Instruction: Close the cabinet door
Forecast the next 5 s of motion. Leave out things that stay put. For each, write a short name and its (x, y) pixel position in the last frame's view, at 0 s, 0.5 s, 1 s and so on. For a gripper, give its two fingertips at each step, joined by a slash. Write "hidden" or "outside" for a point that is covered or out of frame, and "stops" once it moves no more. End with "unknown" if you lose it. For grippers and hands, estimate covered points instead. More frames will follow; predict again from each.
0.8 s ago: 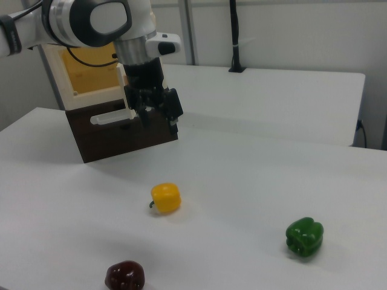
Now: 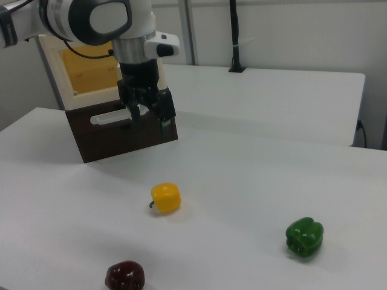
cream cabinet door with orange handle: (137, 74) (137, 74) (137, 74) (137, 74) (137, 74) (137, 74) (134, 73) (126, 71) (119, 69) (113, 67) (111, 65)
gripper: (165, 134)/(139, 123) (164, 131)/(137, 119) (154, 136)/(137, 132) (154, 134)/(153, 134) (179, 111)/(178, 111) (174, 92)/(174, 92) (164, 81)/(163, 82) (142, 79)/(141, 81) (113, 80)/(112, 81) (91, 78)/(90, 79) (83, 76)/(82, 77)

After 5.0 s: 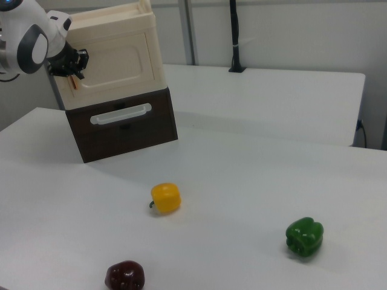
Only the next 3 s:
gripper: (83, 76)/(82, 77) (84, 78)/(83, 79) (107, 113)/(105, 113) (139, 125)/(128, 125) (162, 127)/(139, 122) (161, 128)/(137, 122) (166, 126)/(142, 120)

